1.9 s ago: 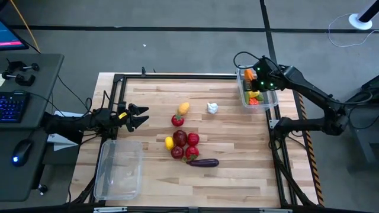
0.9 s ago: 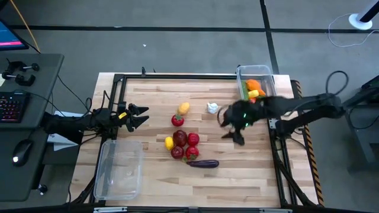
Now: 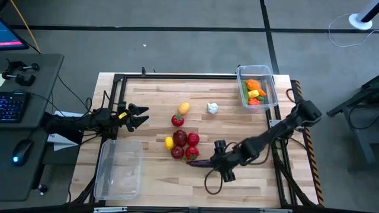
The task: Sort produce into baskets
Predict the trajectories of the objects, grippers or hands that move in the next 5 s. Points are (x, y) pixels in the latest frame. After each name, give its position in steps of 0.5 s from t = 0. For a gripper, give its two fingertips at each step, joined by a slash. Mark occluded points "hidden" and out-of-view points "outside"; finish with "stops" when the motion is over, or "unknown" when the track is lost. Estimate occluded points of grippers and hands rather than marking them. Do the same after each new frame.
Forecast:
purple eggplant: (203, 163) (203, 163) (204, 164) (212, 153) (221, 142) (259, 92) (259, 85) (251, 88) stops
robot's right gripper: (215, 169)/(213, 158) (213, 169)/(210, 159) (213, 170)/(211, 160) (213, 169)/(211, 162) (228, 145)/(228, 140) (261, 92)/(266, 91) (253, 91)/(261, 88) (234, 91)/(239, 89) (218, 112)/(225, 108) (205, 105)/(212, 100) (200, 99)/(207, 94)

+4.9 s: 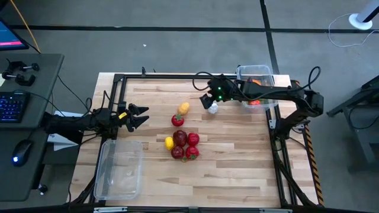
white garlic bulb: (213, 108) (213, 108) (213, 108) (213, 108) (213, 107) (214, 89) (211, 91) (183, 120) (163, 140) (143, 153) (133, 157)
robot's right gripper: (200, 98)/(207, 93) (202, 102)/(212, 95) (208, 107)/(217, 99) (209, 112)/(218, 104) (211, 112)/(218, 105) (212, 95)/(216, 89) (210, 99)/(208, 93) (184, 129)/(178, 123) (160, 146)/(159, 138) (137, 160)/(137, 151) (132, 168)/(131, 159)

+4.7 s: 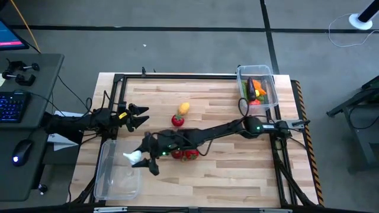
white garlic bulb: (134, 157) (133, 156) (131, 155) (130, 154) (121, 169) (122, 179) (121, 182) stops
robot's left gripper: (148, 109)/(149, 117) (148, 109)/(149, 117) (148, 109)/(149, 117) (148, 109)/(149, 117) (148, 109)/(149, 117) (148, 109)/(149, 117) (148, 109)/(149, 117) (148, 109)/(149, 117) (148, 109)/(149, 117) (146, 103)/(144, 110) (141, 118)/(137, 131)
robot's right gripper: (132, 165)/(132, 155) (131, 167)/(131, 158) (129, 162)/(129, 152) (126, 161)/(126, 148) (126, 161)/(127, 147) (124, 154)/(125, 140) (125, 146)/(127, 132) (171, 137)/(166, 124) (215, 123)/(217, 112) (217, 115)/(222, 110) (218, 107)/(224, 101)

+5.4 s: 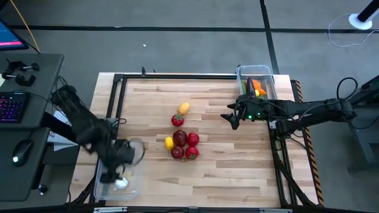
white garlic bulb: (121, 183) (121, 183) (121, 183) (121, 183) (121, 183) (121, 183) hidden hidden hidden (205, 100) (216, 96)
robot's left gripper: (128, 162)/(122, 180) (121, 173)/(119, 190) (122, 173)/(121, 189) (120, 177)/(120, 192) (120, 174)/(119, 190) (122, 174)/(119, 190) (124, 175)/(122, 190) (121, 178)/(120, 185) (135, 153)/(134, 159) (186, 103)/(187, 111) (229, 91)/(231, 97)
robot's right gripper: (221, 114)/(227, 107) (222, 115)/(228, 107) (221, 115)/(227, 107) (221, 115)/(227, 107) (221, 115)/(227, 107) (221, 116)/(227, 108) (221, 116)/(227, 108) (221, 116)/(227, 108) (219, 111)/(224, 103) (224, 93)/(230, 84) (231, 82)/(237, 72)

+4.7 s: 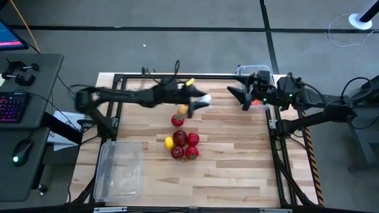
white garlic bulb: (205, 100) (223, 94) (240, 88) (248, 89) (249, 95) (250, 100) stops
robot's left gripper: (208, 96)/(209, 104) (242, 85)/(243, 92) (249, 82)/(252, 89) (248, 83)/(251, 92) (247, 78)/(251, 91) (209, 109)/(202, 116) (186, 100)/(188, 109) (179, 101)/(183, 108) (171, 106)/(175, 118) (174, 106)/(177, 119) (174, 107)/(178, 121)
robot's right gripper: (228, 87)/(233, 77) (231, 82)/(237, 72) (231, 82)/(237, 72) (231, 82)/(237, 72) (230, 81)/(237, 71) (235, 72)/(241, 63) (231, 74)/(238, 65) (228, 81)/(235, 70) (228, 87)/(235, 76) stops

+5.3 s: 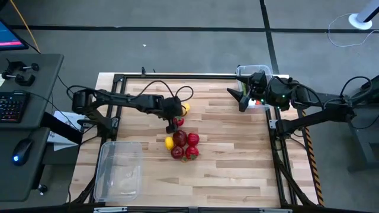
red tomato with green stem: (178, 120) (178, 120) (179, 116) (155, 135) (134, 159) (123, 175) (122, 179) (129, 167) (127, 160) (121, 160) (120, 161)
robot's left gripper: (176, 112)/(179, 126) (176, 115)/(179, 128) (178, 111)/(180, 120) (154, 130)/(157, 139) (128, 160)/(131, 169) (120, 162)/(121, 176) (154, 150)/(151, 162) (179, 104)/(182, 117) (182, 97)/(188, 107) (182, 100)/(189, 110) (182, 104)/(187, 112)

